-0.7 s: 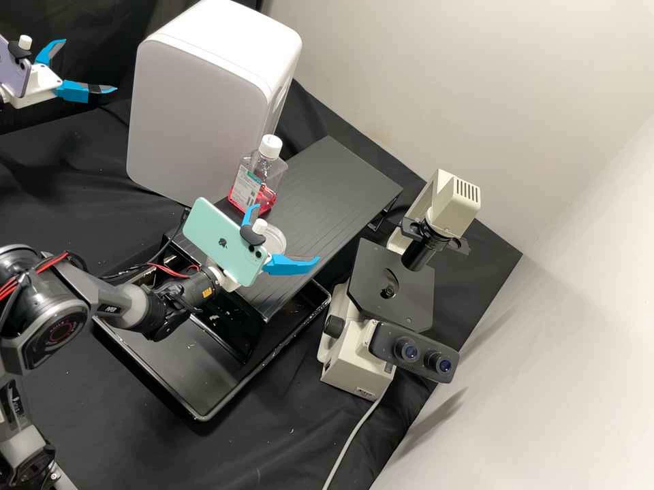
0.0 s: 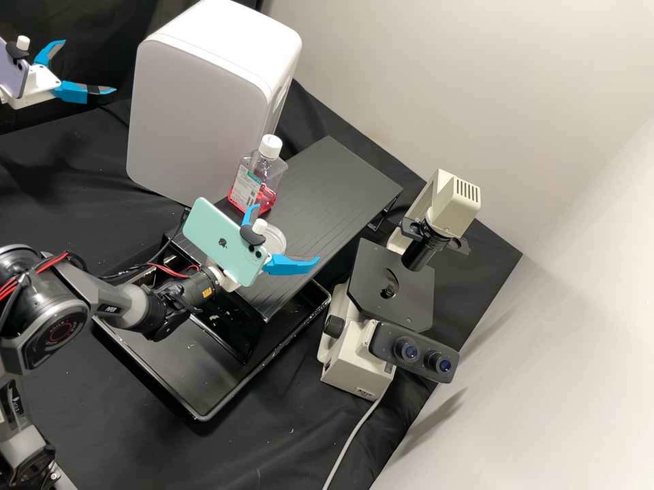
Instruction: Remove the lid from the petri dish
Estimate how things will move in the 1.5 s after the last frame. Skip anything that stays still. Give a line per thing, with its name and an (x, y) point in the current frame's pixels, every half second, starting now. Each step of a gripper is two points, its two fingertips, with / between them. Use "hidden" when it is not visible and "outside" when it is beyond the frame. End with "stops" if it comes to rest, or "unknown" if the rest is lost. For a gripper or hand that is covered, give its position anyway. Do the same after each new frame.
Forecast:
robot's left gripper: (108, 95)/(62, 49) (119, 113)/(85, 61) (122, 153)/(97, 101) (103, 191)/(92, 134)

